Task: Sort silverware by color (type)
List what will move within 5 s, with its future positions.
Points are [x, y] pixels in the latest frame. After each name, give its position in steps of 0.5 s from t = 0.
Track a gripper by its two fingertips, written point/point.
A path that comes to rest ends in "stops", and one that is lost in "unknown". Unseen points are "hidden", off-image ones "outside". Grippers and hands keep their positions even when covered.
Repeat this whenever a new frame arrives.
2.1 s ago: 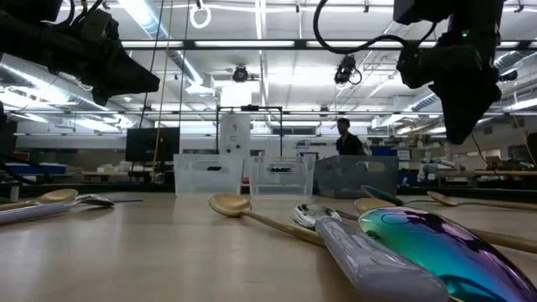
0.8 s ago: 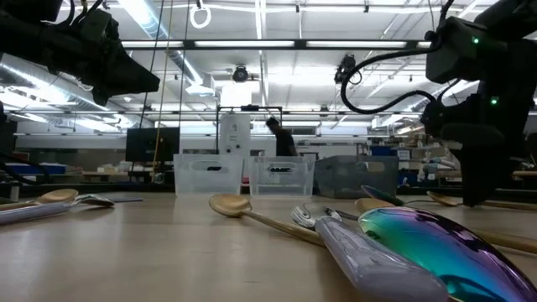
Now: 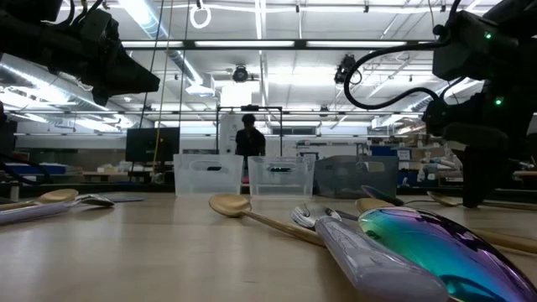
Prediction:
wooden spoon: [488, 203] [481, 200] [464, 192] [441, 180] [399, 158] [357, 131] [327, 106] [306, 74] [298, 47] [297, 39] [272, 78]
robot's right gripper: [474, 212]/[478, 212] [458, 202]/[458, 202] [428, 191]/[428, 191] [393, 173]/[394, 173] [358, 149]/[359, 149] [326, 117]/[326, 118] [305, 89]/[306, 90] [295, 63]/[295, 64] [291, 37]/[291, 38] [291, 32]/[291, 33] [264, 71]/[264, 72]

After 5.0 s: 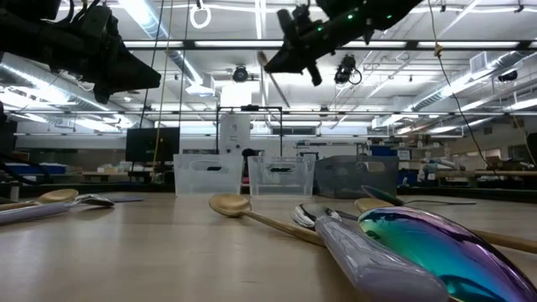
wooden spoon: [272, 78] [267, 124] [276, 150] [281, 165] [282, 173] [281, 181] [280, 189] stops
robot's left gripper: [159, 85]/[161, 79] [159, 85]/[161, 79] [159, 85]/[161, 79] [159, 85]/[161, 79] [159, 85]/[161, 79] [159, 85]/[161, 79] [159, 86]/[160, 80] [154, 97]/[154, 90] [138, 123]/[140, 117] [107, 152]/[110, 149] [77, 174]/[80, 173]
robot's right gripper: [264, 71]/[264, 72] [259, 117]/[259, 117] [271, 148]/[272, 148] [274, 163]/[274, 164] [277, 167]/[279, 167] [275, 154]/[280, 156] [283, 130]/[288, 132] [279, 107]/[283, 110] [278, 95]/[281, 98] [285, 109]/[289, 110] [278, 115]/[282, 117]

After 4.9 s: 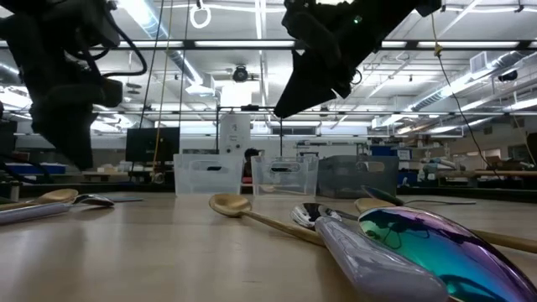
iridescent pink metal spoon: [67, 199] [67, 199] [67, 199] [67, 199] [69, 194] [72, 182] [86, 168] [138, 141] [191, 115] [217, 106] [223, 113]
robot's left gripper: [85, 170]/[88, 169] [67, 170]/[70, 171] [66, 187]/[70, 193] [52, 202]/[56, 209] [50, 208]/[50, 209] [54, 198]/[54, 199] [96, 171]/[96, 172] [122, 152]/[121, 153] [193, 116]/[192, 117] [222, 103]/[221, 105] [223, 111]/[222, 113]
robot's right gripper: [278, 114]/[282, 116] [277, 116]/[281, 118] [277, 116]/[281, 118] [277, 115]/[281, 117] [276, 115]/[280, 116] [276, 115]/[280, 116] [281, 120]/[284, 121] [308, 118]/[310, 119] [330, 103]/[333, 102] [337, 97]/[340, 97] [344, 100]/[346, 100]

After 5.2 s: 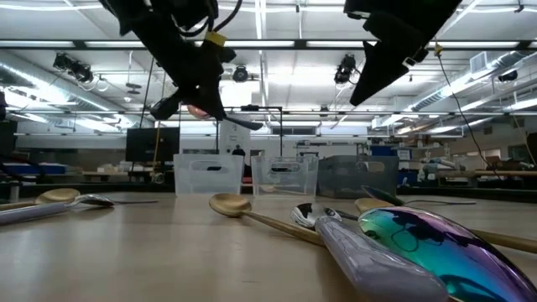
iridescent pink metal spoon: [222, 118] [222, 122] [216, 128] [213, 154] [212, 157] [213, 166] [214, 171] [213, 185] stops
robot's left gripper: [224, 117]/[222, 119] [225, 122]/[223, 124] [218, 129]/[216, 130] [219, 155]/[217, 157] [219, 161]/[217, 162] [216, 165]/[214, 166] [216, 165]/[212, 168] [217, 153]/[211, 157] [229, 86]/[227, 86] [194, 103]/[194, 99] [127, 123]/[126, 119]
robot's right gripper: [355, 104]/[357, 103] [366, 105]/[369, 104] [364, 103]/[366, 102] [361, 101]/[363, 100] [358, 100]/[361, 99] [353, 97]/[356, 97] stops

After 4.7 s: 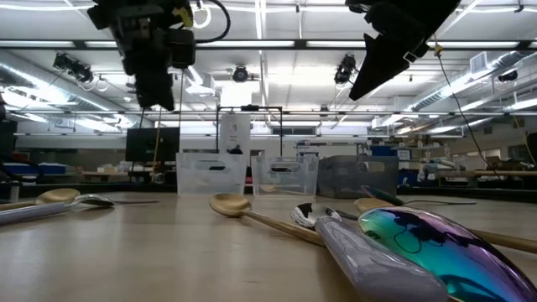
iridescent purple metal spoon: [83, 201] [83, 201] [83, 201] [83, 201] [83, 201] [83, 201] [85, 200] [89, 197] [140, 161] [181, 135] [204, 125]
robot's left gripper: [171, 110]/[170, 105] [117, 124]/[115, 121] [115, 121]/[113, 118] [112, 155]/[112, 150] [91, 193]/[93, 193] [89, 206]/[88, 209] [92, 207]/[92, 208] [111, 202]/[110, 203] [151, 169]/[150, 170] [184, 137]/[183, 139] [211, 124]/[210, 125]
robot's right gripper: [353, 99]/[355, 98] [351, 97]/[353, 97] [347, 95]/[350, 95] [349, 92]/[352, 92] [346, 90]/[349, 90] [342, 87]/[345, 87] stops

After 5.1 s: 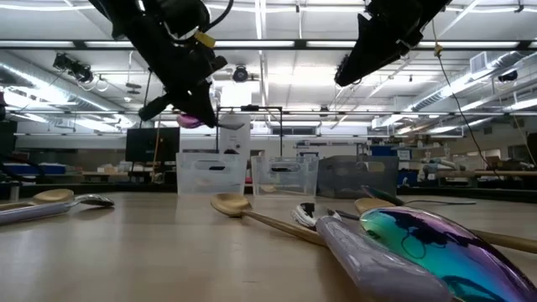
iridescent purple metal spoon: [209, 123] [211, 122] [215, 130] [216, 147] [213, 165] [213, 174] [215, 180] stops
robot's left gripper: [216, 124]/[215, 125] [221, 118]/[220, 119] [220, 127]/[219, 128] [221, 148]/[220, 149] [219, 172]/[218, 173] [219, 176]/[212, 181] [228, 149]/[222, 155] [232, 102]/[228, 108] [231, 69]/[229, 76] [223, 23]/[224, 25] [199, 48]/[197, 45]
robot's right gripper: [341, 85]/[343, 85] [340, 84]/[342, 85] [338, 83]/[340, 83] [337, 82]/[340, 83] [337, 82]/[340, 83] [337, 82]/[339, 83] [336, 82]/[339, 83] [337, 80]/[339, 81] [337, 80]/[340, 81] [323, 31]/[325, 33] [321, 20]/[322, 23]

